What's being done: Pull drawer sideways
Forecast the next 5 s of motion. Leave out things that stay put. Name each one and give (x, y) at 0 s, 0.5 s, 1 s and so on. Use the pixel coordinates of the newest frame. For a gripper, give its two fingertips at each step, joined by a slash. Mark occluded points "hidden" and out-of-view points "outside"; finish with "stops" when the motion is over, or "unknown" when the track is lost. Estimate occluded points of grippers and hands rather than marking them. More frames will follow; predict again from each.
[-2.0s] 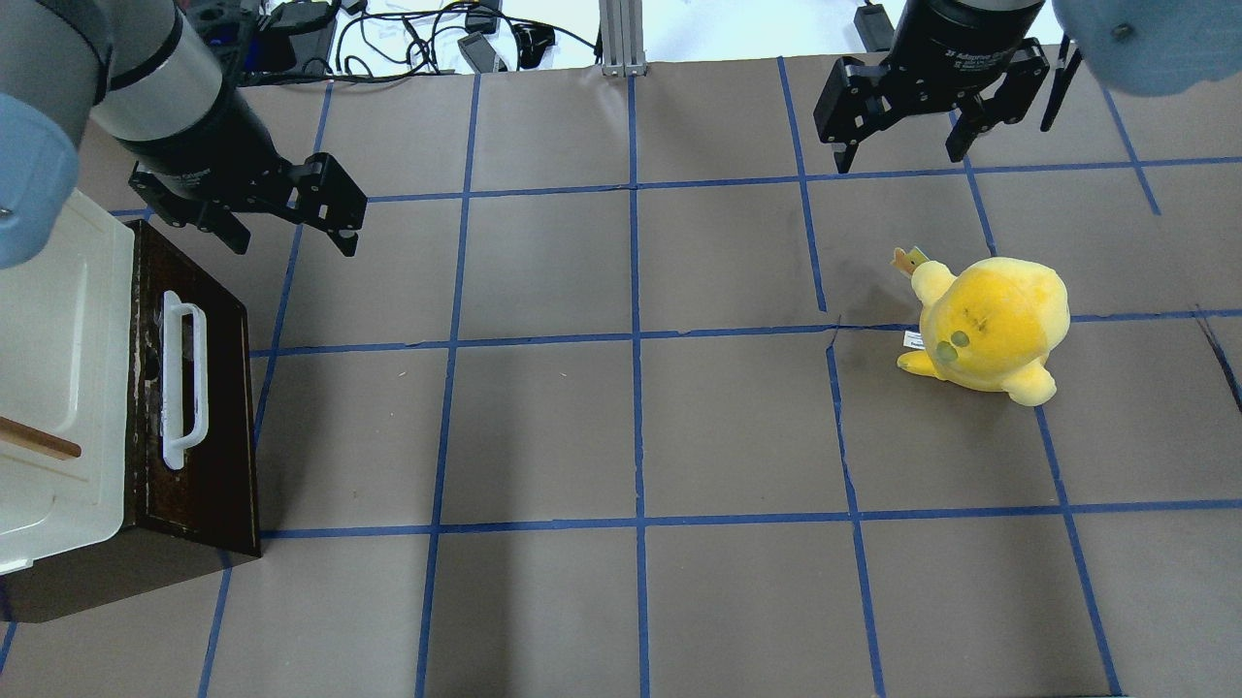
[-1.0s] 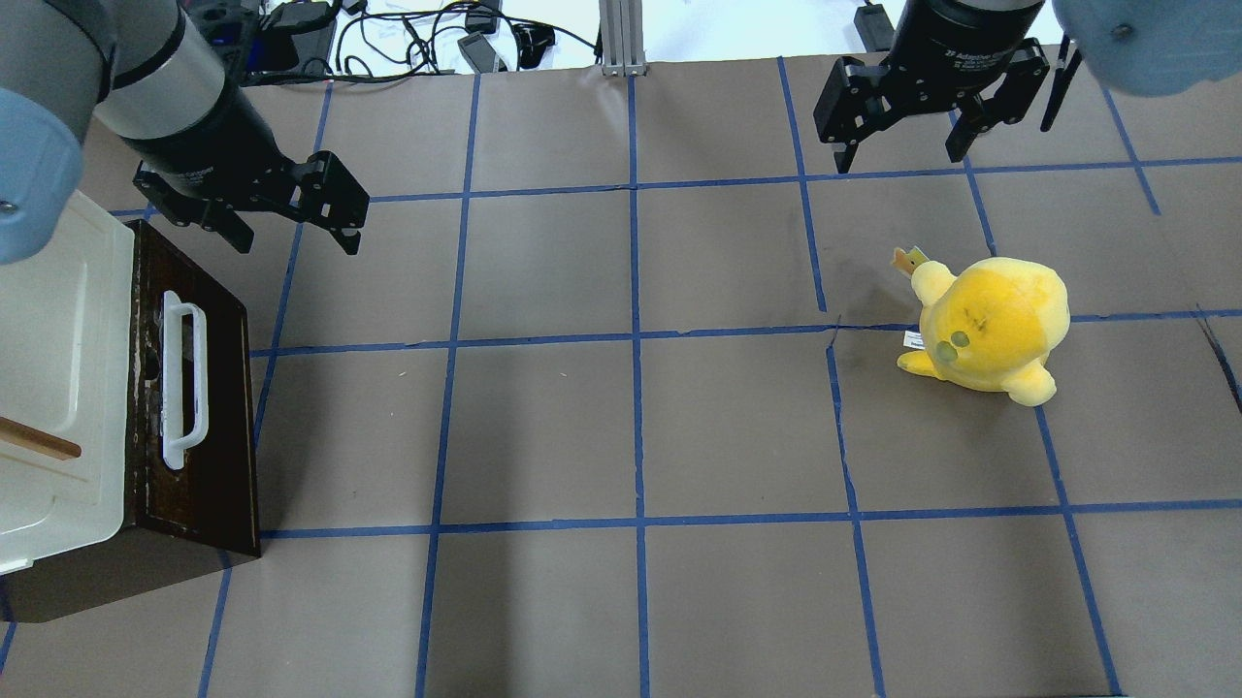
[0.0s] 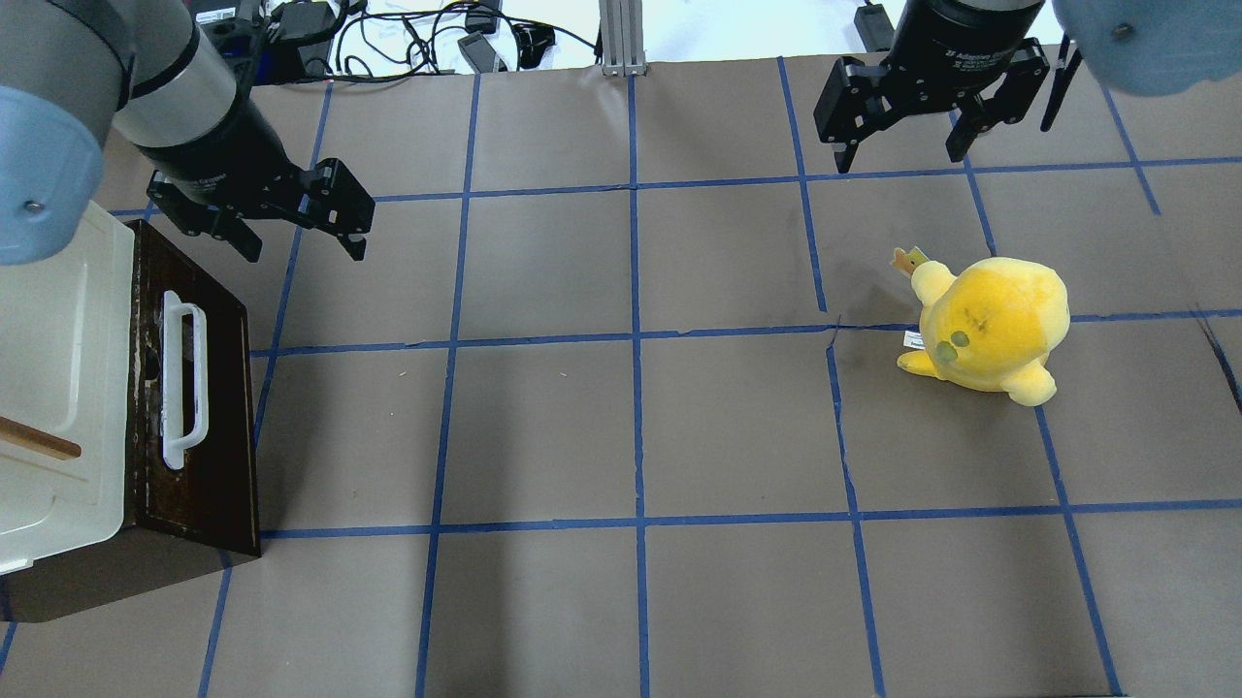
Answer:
robot's left gripper: (263, 253)/(359, 252) (279, 285)/(371, 281) (263, 290)/(355, 286) (241, 325)/(330, 320) (216, 333)/(303, 329) (208, 337)/(293, 336) (199, 339)/(280, 339) (197, 346)/(273, 346) (187, 350)/(258, 350) (184, 352)/(252, 352) (189, 357)/(244, 357)

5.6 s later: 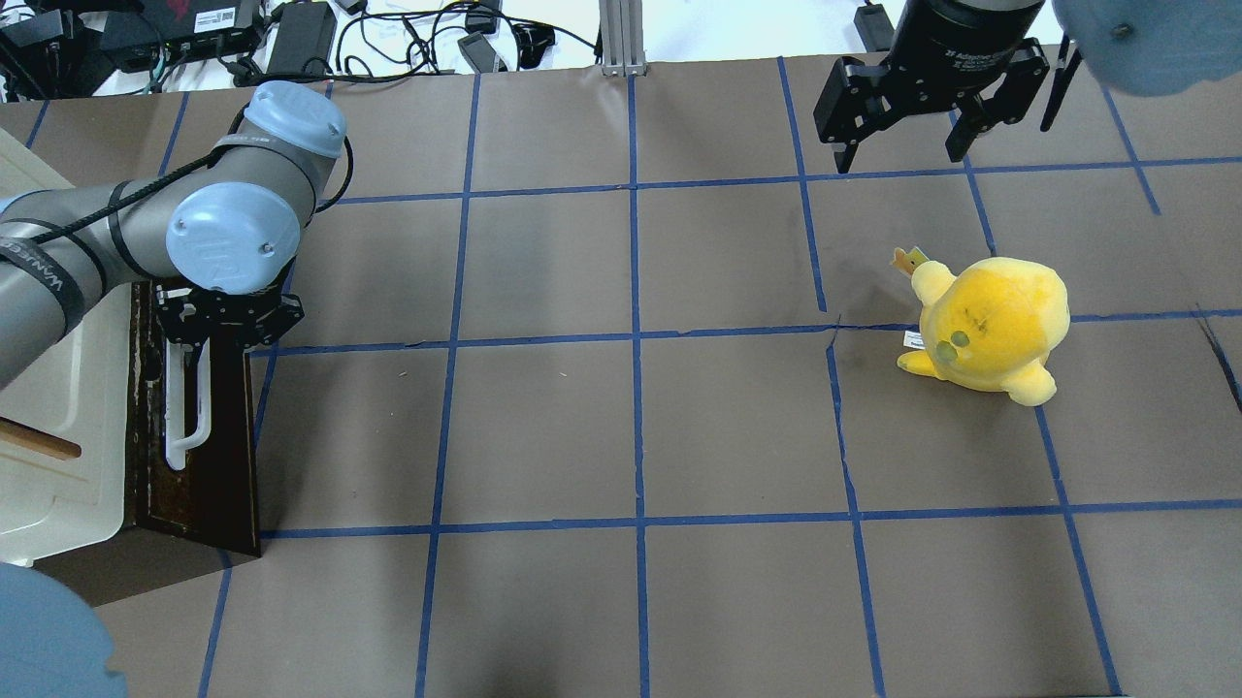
wooden drawer with white handle: (95, 401) (95, 401) (96, 401) (99, 401) (103, 400) (107, 400) (120, 396) (137, 393) (156, 390) (171, 387) (186, 383)
robot's left gripper: (192, 362)/(231, 362) (189, 365)/(224, 365) (191, 365)/(215, 365) (195, 365)/(210, 365) (203, 364)/(218, 364) (209, 365)/(224, 364) (220, 359)/(235, 359) (235, 357)/(250, 357) (253, 355)/(267, 355) (274, 345)/(287, 345) (290, 343)/(303, 343)

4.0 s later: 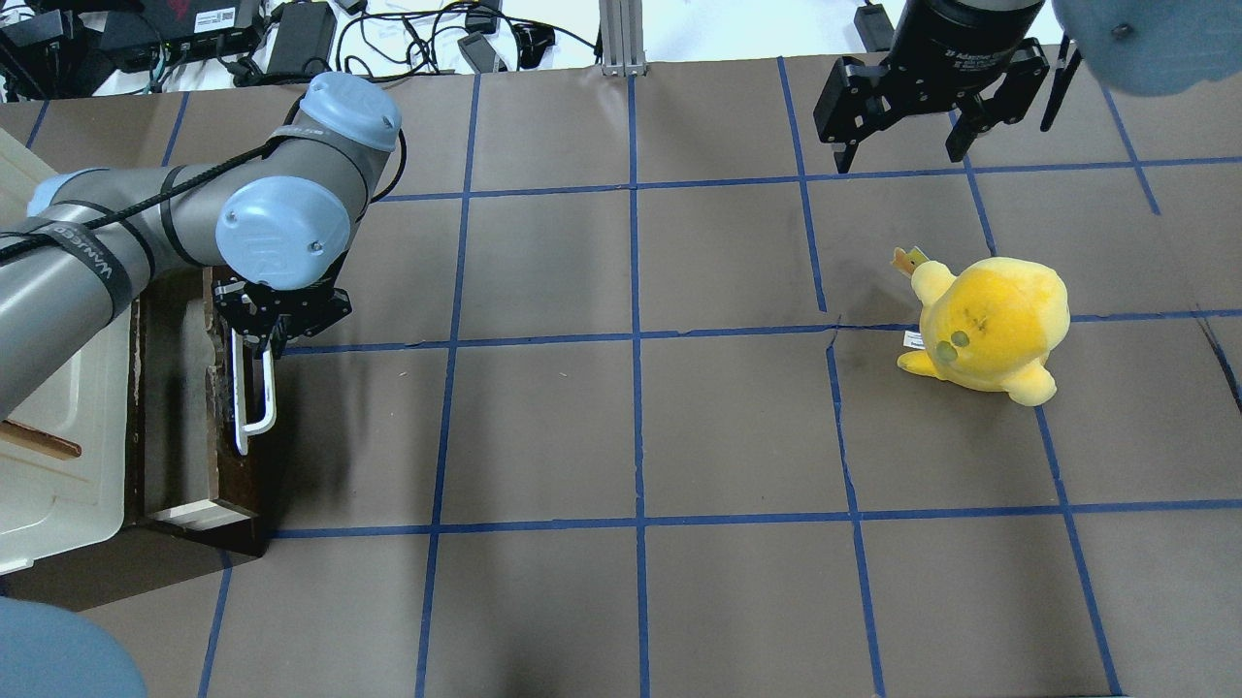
wooden drawer with white handle: (157, 390) (172, 386) (187, 383) (199, 381) (206, 380) (221, 376) (233, 374) stops
robot's left gripper: (256, 355)/(269, 355) (275, 345)/(288, 345) (291, 343)/(304, 343) (301, 343)/(313, 343) (310, 341)/(322, 341) (322, 336)/(334, 337) (337, 336)/(348, 336) (329, 335)/(363, 335) (332, 314)/(413, 308) (386, 263)/(473, 256) (358, 218)/(450, 208)

